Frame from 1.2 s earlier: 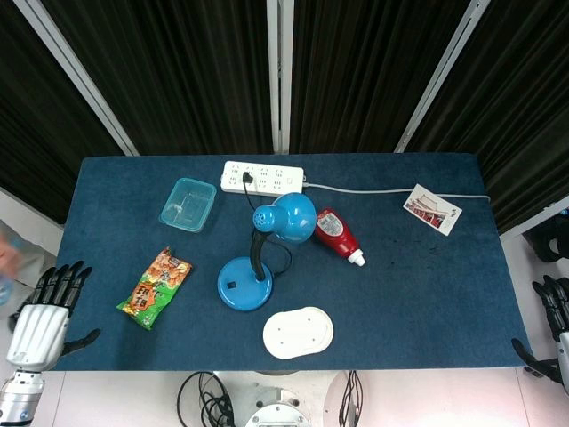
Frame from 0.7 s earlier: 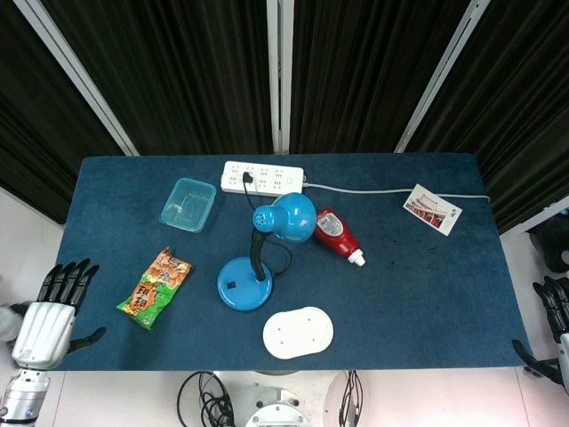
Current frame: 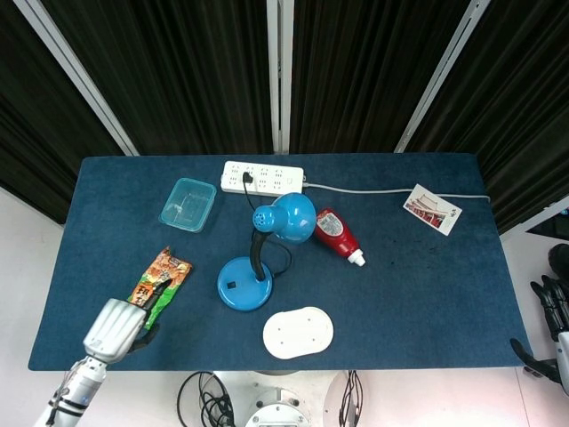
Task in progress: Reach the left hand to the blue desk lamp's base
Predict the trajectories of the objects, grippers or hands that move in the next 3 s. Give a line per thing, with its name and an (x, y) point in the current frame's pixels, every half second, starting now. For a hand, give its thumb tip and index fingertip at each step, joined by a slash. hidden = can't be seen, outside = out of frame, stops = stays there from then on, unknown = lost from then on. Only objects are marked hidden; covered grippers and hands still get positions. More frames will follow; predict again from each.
left robot hand: (157, 326)/(170, 280) (198, 324)/(218, 285) (212, 320)/(234, 285) stops
right robot hand: (512, 340)/(533, 283) (517, 339)/(538, 282) (520, 338)/(542, 282) stops

